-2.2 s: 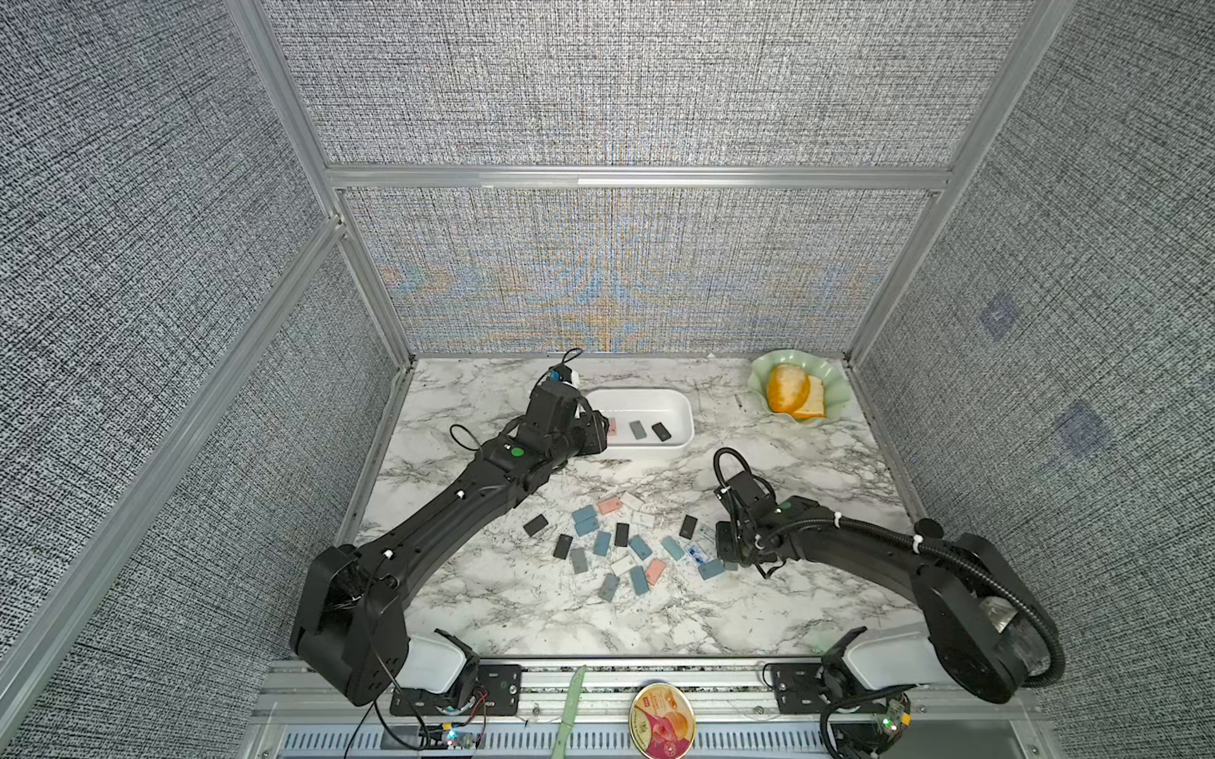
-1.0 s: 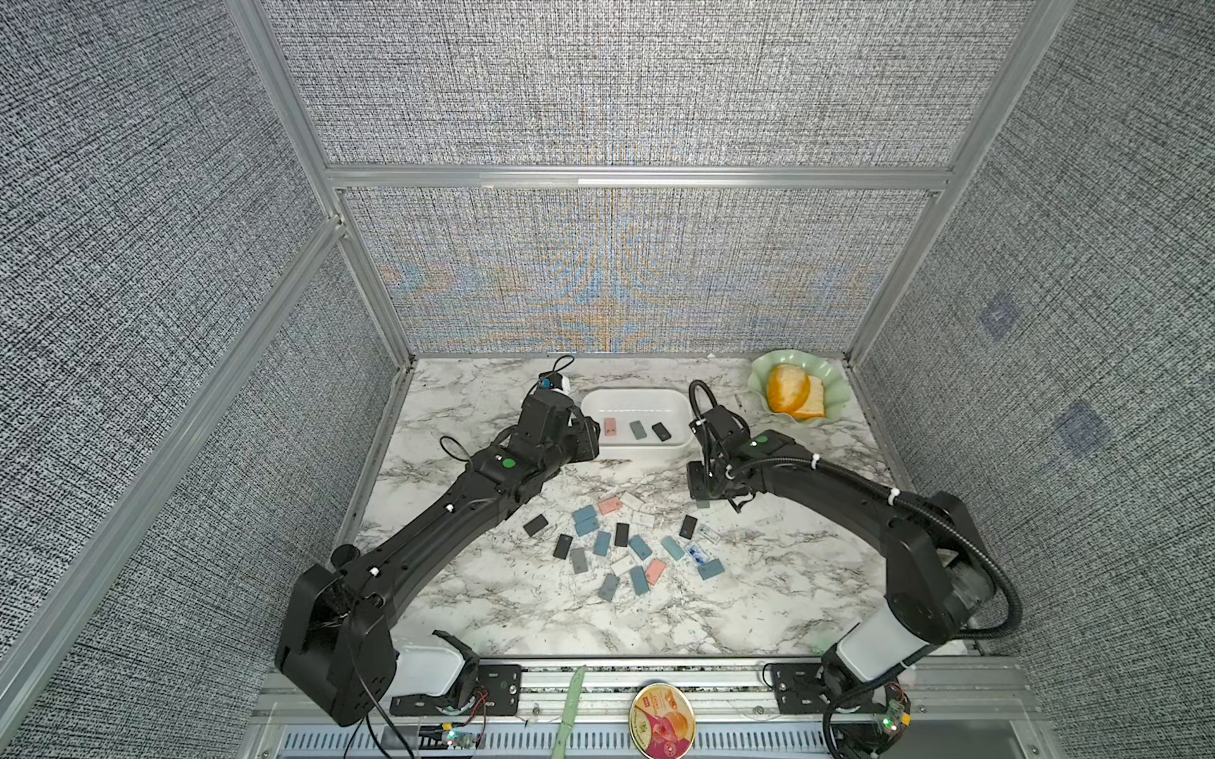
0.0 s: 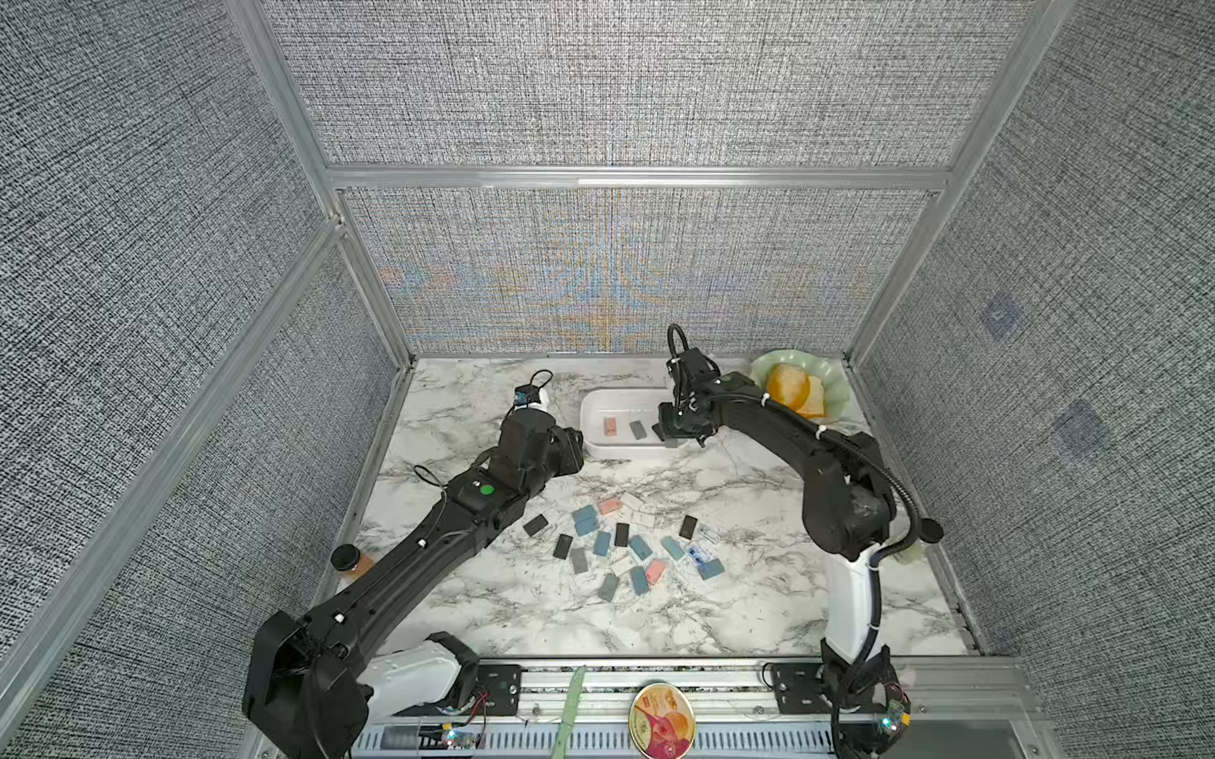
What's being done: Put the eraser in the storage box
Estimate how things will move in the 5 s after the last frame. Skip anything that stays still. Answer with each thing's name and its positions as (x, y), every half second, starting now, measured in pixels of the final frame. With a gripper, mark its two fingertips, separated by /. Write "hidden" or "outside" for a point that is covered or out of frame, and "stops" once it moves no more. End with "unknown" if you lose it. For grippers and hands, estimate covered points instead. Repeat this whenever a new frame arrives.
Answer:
robot's left gripper: (558, 440)/(581, 435) (556, 443)/(579, 438) (554, 444)/(577, 438) (552, 446)/(575, 440) (543, 455)/(566, 449) (521, 492)/(553, 485) (510, 501)/(554, 502) (527, 506)/(566, 509) (533, 505)/(571, 506) (533, 515)/(571, 514) (533, 527)/(567, 524)
robot's right gripper: (665, 430)/(675, 430) (660, 423)/(671, 424) (656, 430)/(670, 430) (652, 428)/(674, 428) (654, 407)/(677, 408) (662, 396)/(687, 396) (672, 406)/(698, 405) (679, 412)/(705, 410) stops

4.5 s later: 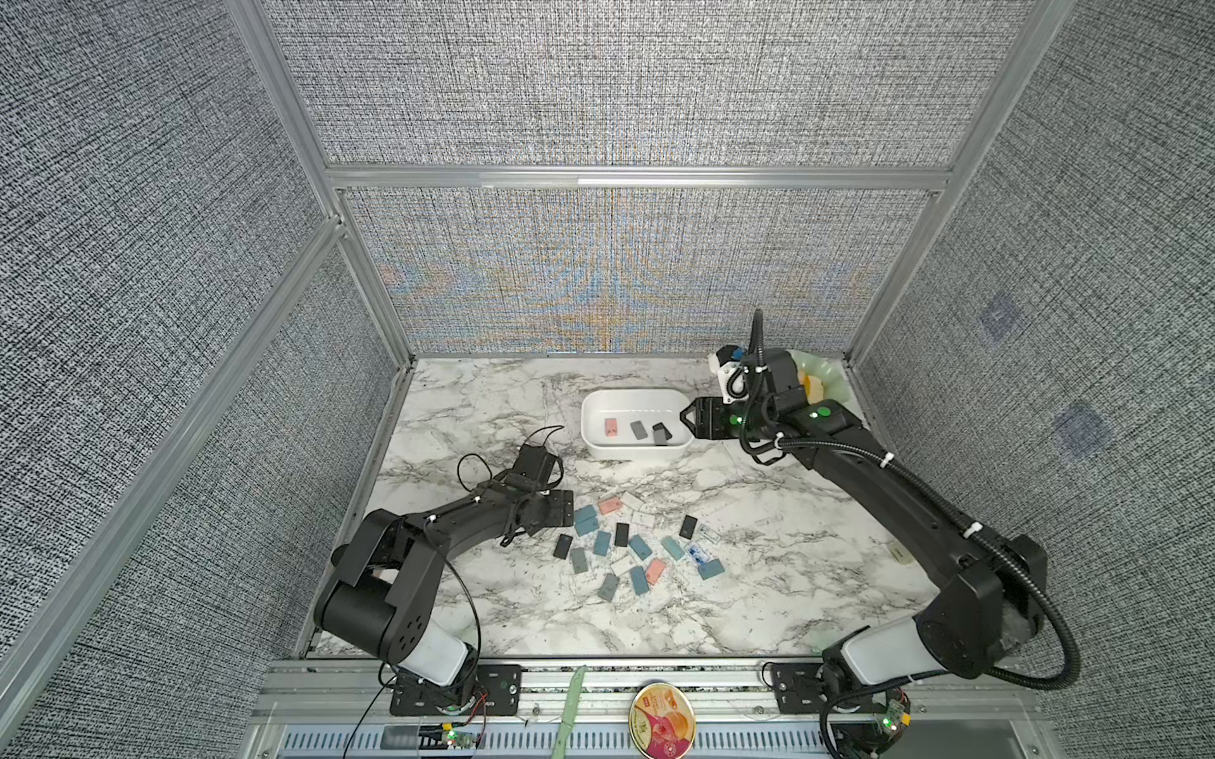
robot's left gripper: (533, 515)/(571, 514) (533, 527)/(567, 524) (540, 535)/(571, 530) (539, 536)/(563, 531) (540, 532)/(556, 528) (539, 532)/(555, 529) (538, 532)/(554, 529) (533, 526)/(550, 523) (531, 538)/(553, 535) stops

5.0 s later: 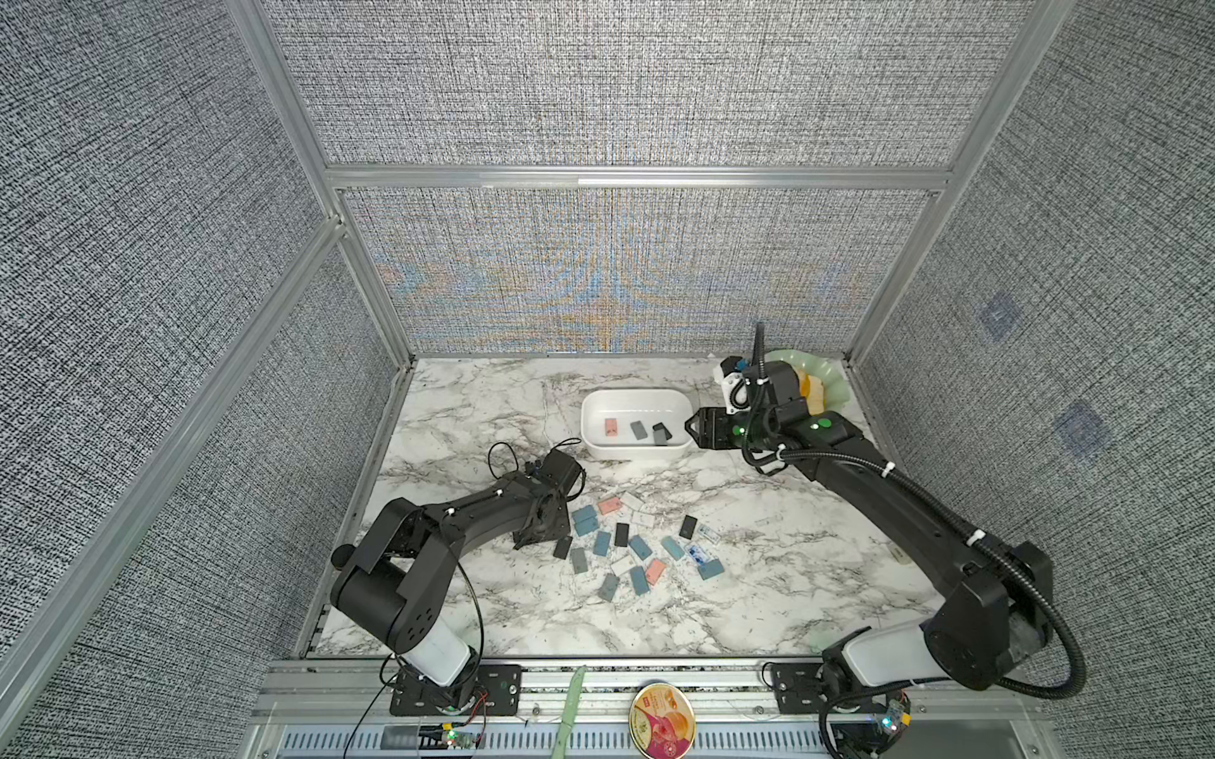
robot's left gripper: (538, 538)/(550, 536) (551, 510)/(563, 508) (579, 442)/(591, 441) (608, 411)/(619, 411) (614, 418)/(625, 418) (612, 417)/(626, 417) (612, 405)/(628, 403) (609, 398)/(626, 397) (596, 404)/(614, 403) (577, 423)/(596, 422) (573, 430)/(591, 427)
robot's right gripper: (686, 425)/(713, 425) (689, 427)/(716, 427) (699, 427)/(727, 427) (721, 433)/(750, 434) (729, 439)/(758, 441) (730, 439)/(760, 441) (733, 438)/(763, 441) (734, 458)/(763, 461) (720, 501)/(749, 501) (706, 528)/(735, 525) (700, 537)/(728, 534)

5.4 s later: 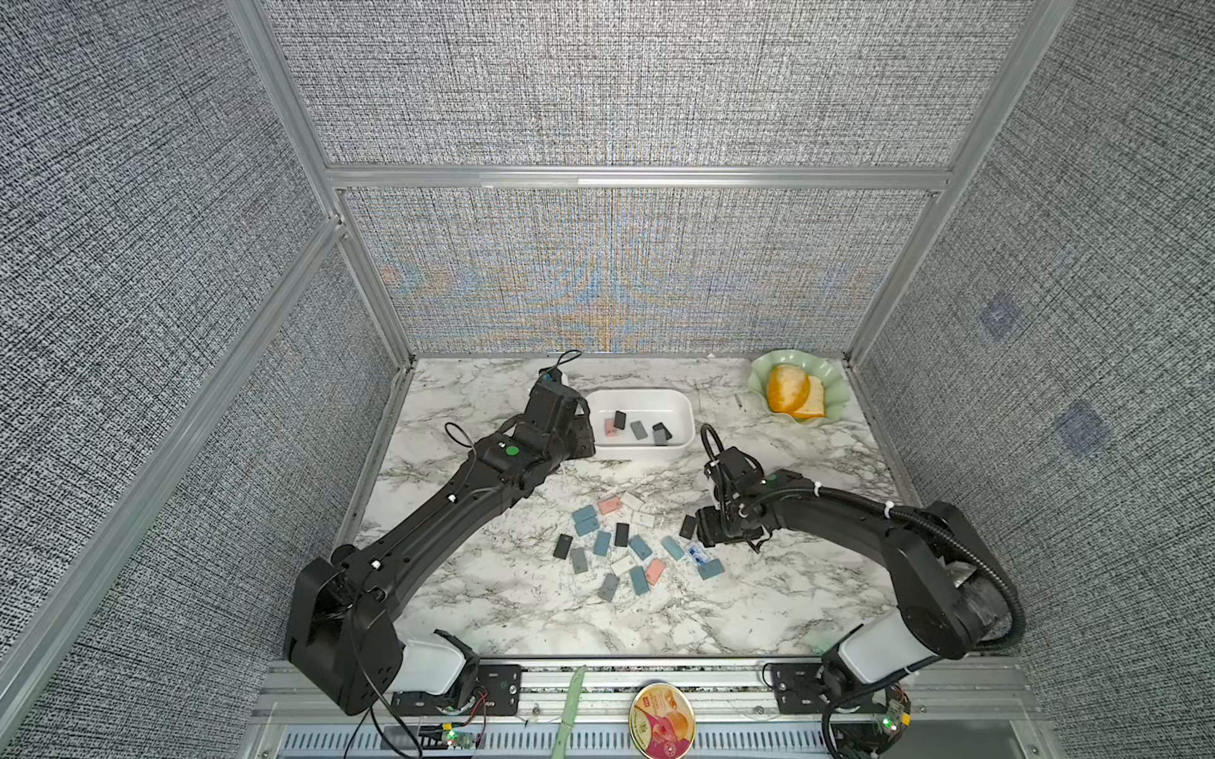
robot's right gripper: (699, 537)/(727, 532) (696, 539)/(718, 535) (698, 540)/(712, 538) (697, 539)/(711, 536) (702, 537)/(712, 535) (702, 520)/(714, 517) (702, 540)/(724, 535) (698, 540)/(718, 536) (703, 538)/(712, 536) (698, 521)/(707, 519) (692, 482)/(702, 481)

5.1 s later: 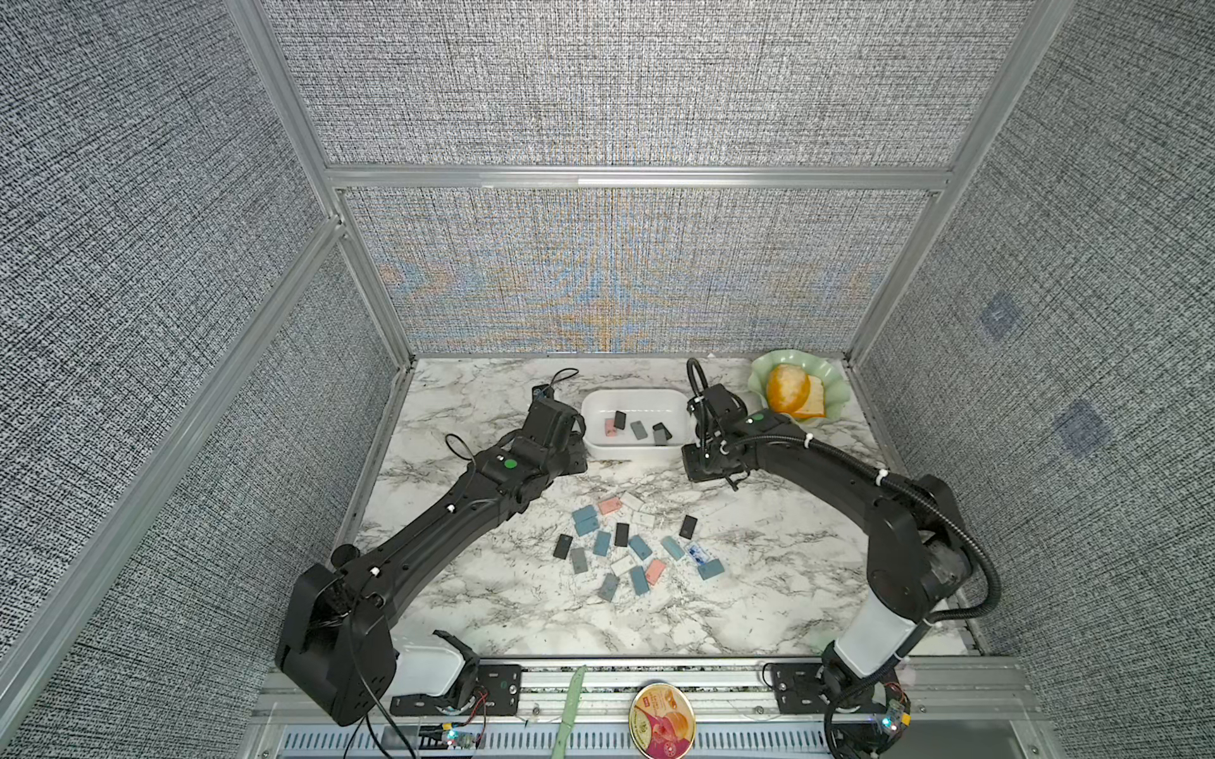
robot's right gripper: (690, 472)/(700, 470) (680, 425)/(689, 424) (692, 448)/(703, 446) (693, 469)/(711, 468) (693, 465)/(713, 468) (689, 464)/(709, 469) (687, 465)/(706, 470) (688, 467)/(701, 470) stops

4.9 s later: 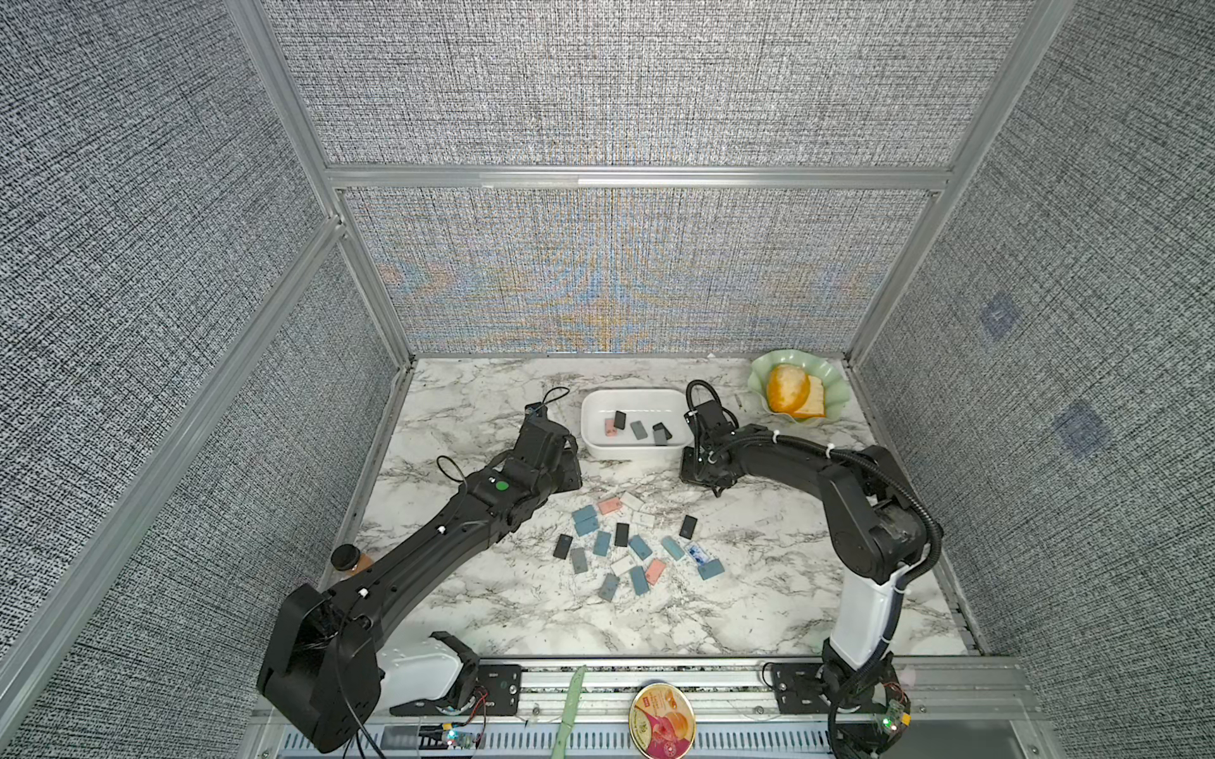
robot's left gripper: (558, 464)/(576, 460) (557, 465)/(576, 461) (556, 466)/(575, 462) (547, 470)/(566, 466) (545, 474)/(564, 470) (543, 486)/(563, 481) (535, 534)/(565, 531) (545, 544)/(574, 542) stops
robot's right gripper: (689, 476)/(695, 477) (695, 466)/(700, 467) (691, 430)/(697, 431) (661, 411)/(667, 412) (654, 422)/(665, 423) (657, 402)/(674, 404) (673, 397)/(693, 398) (682, 413)/(703, 415) stops

